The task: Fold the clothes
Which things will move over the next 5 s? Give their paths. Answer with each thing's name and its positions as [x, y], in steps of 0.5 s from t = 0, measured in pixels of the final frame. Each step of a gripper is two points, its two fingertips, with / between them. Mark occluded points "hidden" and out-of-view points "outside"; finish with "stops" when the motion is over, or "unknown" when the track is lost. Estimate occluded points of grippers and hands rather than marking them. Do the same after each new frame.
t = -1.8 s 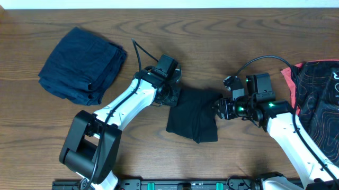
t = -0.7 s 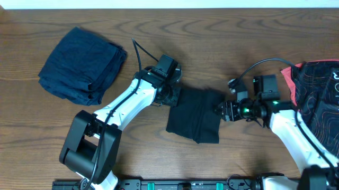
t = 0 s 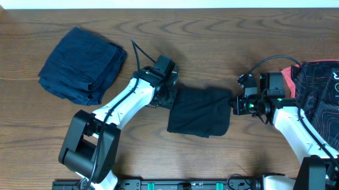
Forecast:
folded black garment: [200, 112] [198, 113] [189, 103] [186, 101] stops
robot's left gripper: [167, 102]/[172, 103] [172, 94]/[185, 97] [170, 92]/[171, 92] [156, 103]/[170, 104] [155, 113]/[161, 113] [160, 82]/[162, 82] [168, 84]/[168, 84] [145, 78]/[150, 77] [147, 96]/[154, 95] [163, 119]/[165, 119] [145, 127]/[147, 127]
robot's right gripper: [230, 102]/[230, 102] [225, 105]/[231, 104] [218, 117]/[223, 116] [202, 118]/[210, 114] [209, 122]/[209, 122] [209, 104]/[209, 104] [194, 113]/[194, 113] [198, 117]/[198, 117] [196, 99]/[197, 99] [193, 88]/[193, 88] [197, 99]/[198, 99]

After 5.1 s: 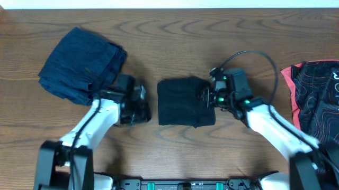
folded black garment: [186, 102] [186, 102] [184, 104] [182, 103] [183, 103] [171, 108] [164, 109] [164, 109] [165, 110] [164, 103] [159, 68]
robot's left gripper: [146, 118]/[152, 117] [171, 111]/[178, 111] [161, 114]/[167, 113] [152, 90]/[159, 88] [163, 105]/[170, 104] [146, 110]/[159, 108] [123, 110]/[139, 101] [132, 112]/[147, 104] [155, 110]/[162, 105] [159, 109]/[160, 109] [153, 63]/[154, 63]
robot's right gripper: [197, 94]/[201, 93] [190, 77]/[194, 76] [197, 97]/[197, 97] [205, 96]/[206, 96] [199, 84]/[200, 84] [190, 108]/[190, 108] [196, 97]/[196, 97] [183, 108]/[183, 108] [183, 109]/[183, 109] [187, 108]/[187, 108] [207, 96]/[207, 96]

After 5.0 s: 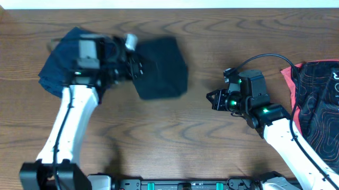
folded black garment: [159, 68] [127, 63] [95, 57] [88, 57] stops
robot's left gripper: [153, 63]/[154, 63] [73, 34]/[74, 33] [81, 58]/[81, 55] [71, 67]/[72, 45] [82, 88]/[102, 77] [88, 123]/[120, 126] [86, 104]/[119, 105] stops
robot's right gripper: [207, 96]/[207, 96] [208, 96]/[208, 96] [210, 99]/[210, 99] [211, 100]/[211, 100] [218, 88]/[219, 88] [224, 90]/[251, 85] [225, 91]/[252, 86] [232, 94]/[261, 91] [269, 99]/[301, 100] [254, 102]/[281, 103] [248, 105]/[273, 106]

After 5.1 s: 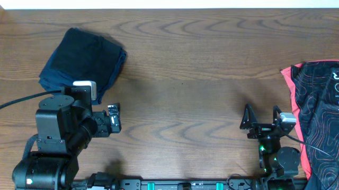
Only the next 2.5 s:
robot's left gripper: [87, 105]/[119, 105] [87, 104]/[119, 105] [82, 90]/[115, 91] [91, 104]/[121, 106] [100, 106]/[127, 108] [100, 106]/[127, 108]

